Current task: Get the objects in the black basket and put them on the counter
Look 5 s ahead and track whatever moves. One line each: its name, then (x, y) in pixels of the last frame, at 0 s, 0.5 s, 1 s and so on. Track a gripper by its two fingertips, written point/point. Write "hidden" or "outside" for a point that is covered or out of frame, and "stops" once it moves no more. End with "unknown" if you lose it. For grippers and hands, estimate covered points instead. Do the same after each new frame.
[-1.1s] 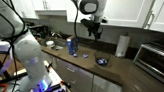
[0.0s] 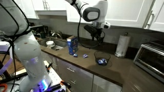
black mesh basket: (102, 58) (102, 58) (102, 58) (102, 58) (102, 58) (103, 58) (104, 58) (100, 57) (98, 57) stops
blue snack packet: (101, 62) (101, 62) (101, 62) (101, 62) (101, 62) (101, 62) (102, 62) (99, 60) (99, 57) (99, 53) (94, 47)
blue snack packet: (104, 61) (104, 61) (104, 61) (104, 61) (104, 61) (104, 61) (104, 61) (101, 60) (100, 57) (100, 52) (96, 47)
black robot gripper: (93, 40)/(99, 44) (94, 46)/(101, 49) (94, 51)/(102, 54) (96, 55)/(103, 58) (98, 58)/(105, 61) (100, 60)/(105, 62) (102, 61)/(104, 62) (99, 59)/(101, 60) (98, 56)/(100, 57) (99, 52)/(100, 52) (94, 47)/(96, 47)

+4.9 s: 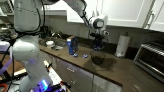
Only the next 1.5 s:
blue snack packet: (96, 48) (89, 45) (82, 46) (81, 58)
blue snack packet: (98, 47) (90, 45) (84, 45) (80, 55)
black robot gripper: (96, 47)/(98, 48) (88, 45)/(90, 45) (81, 45)/(83, 46) (75, 47)/(81, 49)

